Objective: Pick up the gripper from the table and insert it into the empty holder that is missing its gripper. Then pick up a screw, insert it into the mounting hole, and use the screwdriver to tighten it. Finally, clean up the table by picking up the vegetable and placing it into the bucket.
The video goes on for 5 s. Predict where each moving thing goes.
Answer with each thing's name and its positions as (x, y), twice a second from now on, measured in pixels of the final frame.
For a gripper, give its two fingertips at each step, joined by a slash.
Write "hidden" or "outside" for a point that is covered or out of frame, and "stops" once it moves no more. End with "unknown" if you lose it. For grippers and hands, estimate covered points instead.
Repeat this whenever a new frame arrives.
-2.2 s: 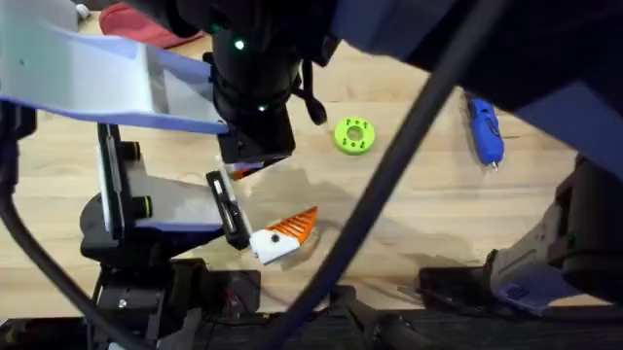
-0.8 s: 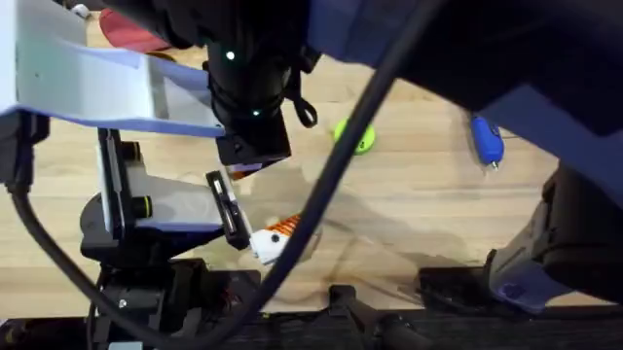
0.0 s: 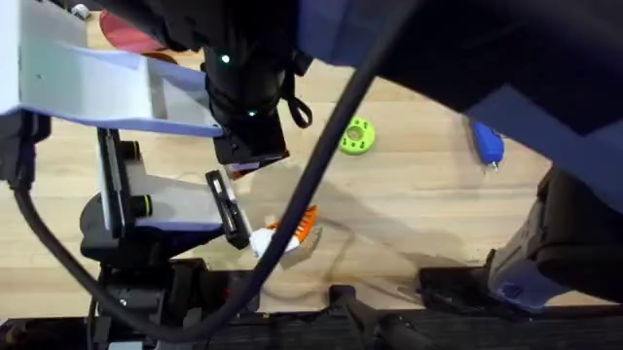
small black screw: hidden hidden hidden hidden hidden hidden (242, 157) (245, 162) (247, 169) (250, 176) (251, 179)
left gripper: (291, 155)/(317, 205) (291, 154)/(317, 205) (291, 154)/(317, 205) (292, 155)/(317, 207) (292, 156)/(317, 207) (293, 156)/(317, 207) (293, 156)/(317, 207) (295, 160)/(315, 202) (298, 166)/(311, 195) (301, 172)/(308, 188) (302, 175)/(306, 184)
right gripper: (242, 159)/(242, 154) (241, 158)/(241, 153) (241, 158)/(241, 153) (240, 166)/(240, 139) (297, 150)/(314, 130) (369, 128)/(407, 122) (441, 106)/(500, 113) (455, 102)/(518, 112) (454, 102)/(518, 112) (454, 102)/(517, 112) (459, 100)/(521, 105)

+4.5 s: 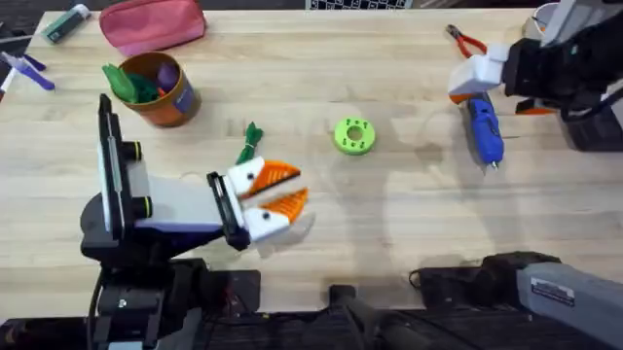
blue electric screwdriver: (483, 124) (483, 124) (483, 124) (483, 124) (483, 124) (483, 124) (483, 124) (481, 112) (477, 80) (473, 48) (456, 18)
right gripper: (454, 102)/(517, 112) (459, 100)/(521, 105) (464, 98)/(524, 98) (463, 104)/(521, 101) (458, 115)/(512, 110) (447, 124)/(505, 116) (458, 122)/(498, 115) (466, 103)/(493, 99) (462, 64)/(489, 62) (457, 24)/(485, 25) (448, 0)/(476, 0)

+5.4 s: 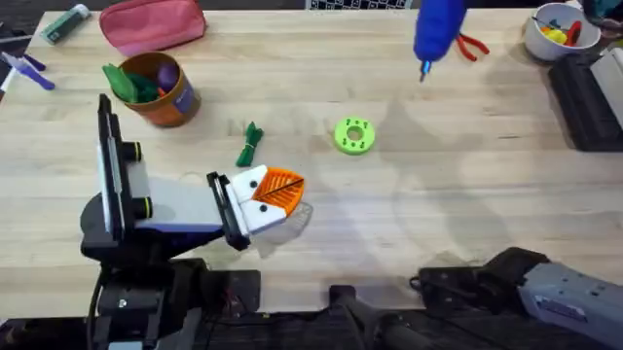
blue electric screwdriver: (442, 10) (357, 8) (290, 36) (259, 56) (246, 69) (228, 81) (217, 89) (213, 93) (211, 96) stops
right gripper: outside outside (231, 16)/(247, 2) (237, 54)/(248, 24) (231, 88)/(238, 47) (216, 103)/(222, 62) (205, 114)/(211, 72) (203, 119)/(209, 75) (203, 123)/(207, 79) (204, 127)/(207, 83) (202, 126)/(204, 84)

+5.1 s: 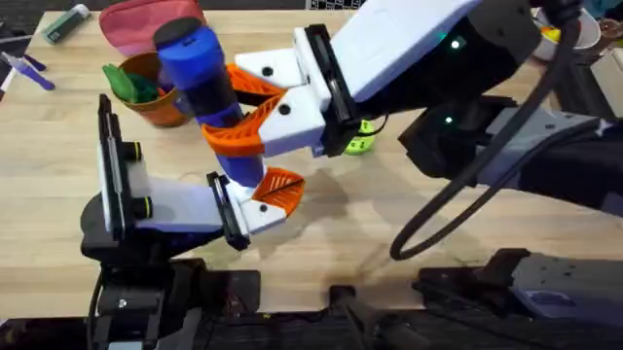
blue electric screwdriver: (210, 100) (185, 67) (252, 52) (371, 54) (431, 88) (426, 106) (429, 112) (431, 118) (433, 124) stops
small black screw: hidden (253, 184) (253, 184) (253, 184) (253, 184) (253, 184) (253, 184) (253, 184) (253, 184) (243, 159) (200, 137)
left gripper: (304, 178)/(305, 180) (304, 178)/(305, 180) (304, 178)/(305, 180) (304, 178)/(305, 180) (304, 178)/(305, 180) (304, 178)/(305, 180) (304, 178)/(305, 180) (304, 178)/(305, 180) (304, 178)/(305, 180) (292, 156)/(314, 200) (253, 126)/(295, 165)
right gripper: (201, 125)/(203, 84) (146, 60)/(160, 26) (202, 38)/(226, 11) (350, 66)/(370, 29) (405, 101)/(416, 76) (403, 116)/(414, 95) (401, 125)/(415, 98) (398, 134)/(417, 100) (396, 144)/(419, 103) (405, 55)/(428, 17) (446, 54)/(468, 0)

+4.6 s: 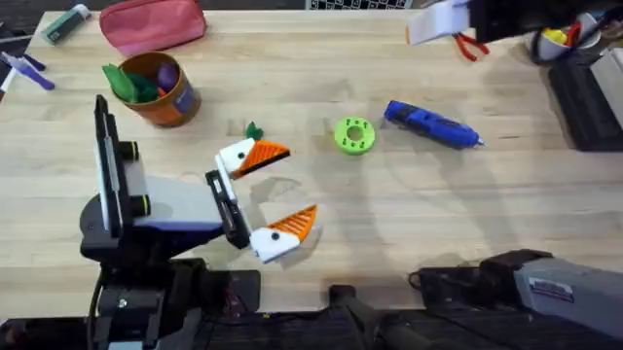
green toy vegetable bundle: (249, 145) (249, 145) (249, 145) (249, 145) (249, 145) (248, 145) (245, 138) (218, 95) (140, 52) (146, 68) (152, 84)
small black screw: (240, 155) (190, 132) hidden hidden hidden hidden hidden hidden hidden hidden hidden
left gripper: (290, 152)/(316, 204) (243, 120)/(290, 155) (217, 116)/(269, 142) (190, 112)/(248, 129) (213, 137)/(266, 150) (230, 144)/(260, 153) (240, 137)/(251, 144) (213, 91)/(225, 96) (130, 42)/(150, 44) (120, 58)/(160, 51) (109, 74)/(169, 58)
right gripper: (407, 37)/(430, 0) (456, 58)/(477, 0) (443, 101)/(472, 64) (431, 144)/(467, 127) stops

